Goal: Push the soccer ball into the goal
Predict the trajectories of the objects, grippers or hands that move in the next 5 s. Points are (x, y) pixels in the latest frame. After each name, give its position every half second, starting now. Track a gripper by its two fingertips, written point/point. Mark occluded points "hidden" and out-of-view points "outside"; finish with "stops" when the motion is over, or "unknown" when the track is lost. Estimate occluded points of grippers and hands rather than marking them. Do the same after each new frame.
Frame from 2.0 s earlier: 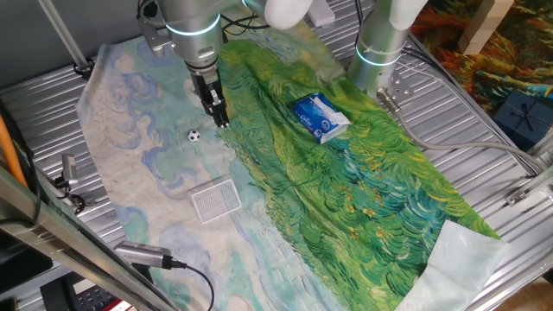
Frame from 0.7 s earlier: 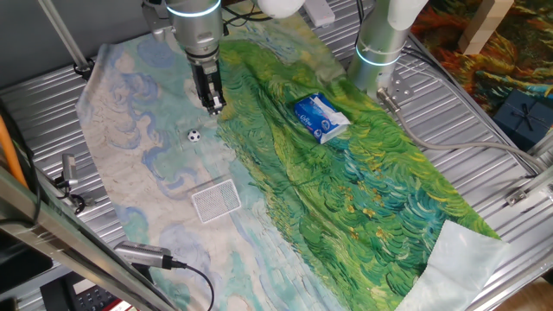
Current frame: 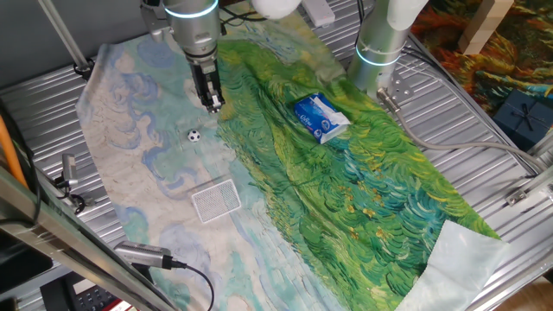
small black and white soccer ball: (194, 136) (194, 136) (194, 136) (194, 136) (194, 136) (194, 136) (194, 136) (194, 136) (200, 148) (206, 160) (206, 167)
black two-finger gripper: (211, 113)/(218, 111) (200, 102)/(207, 100) (191, 107)/(198, 105) (182, 113)/(188, 110) (180, 114)/(186, 111) (181, 115)/(187, 112) (182, 120)/(188, 117) (187, 126)/(194, 123) (187, 143)/(194, 140) (176, 158)/(184, 155) (173, 142)/(181, 139)

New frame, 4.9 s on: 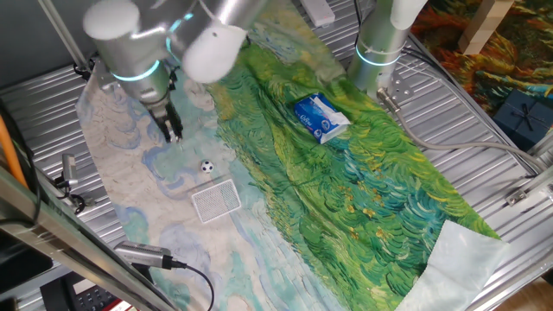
small black and white soccer ball: (206, 167) (206, 168) (206, 168) (206, 168) (206, 168) (206, 168) (206, 168) (208, 171) (213, 187) (214, 203) (212, 205)
black two-finger gripper: (172, 143)/(180, 141) (178, 136)/(185, 133) (188, 145)/(194, 142) (192, 157)/(199, 154) (194, 166)/(201, 163) (197, 165)/(204, 162) (200, 162)/(207, 158) (198, 167)/(205, 163) (185, 190)/(193, 186) (180, 198)/(188, 195) (175, 186)/(182, 182)

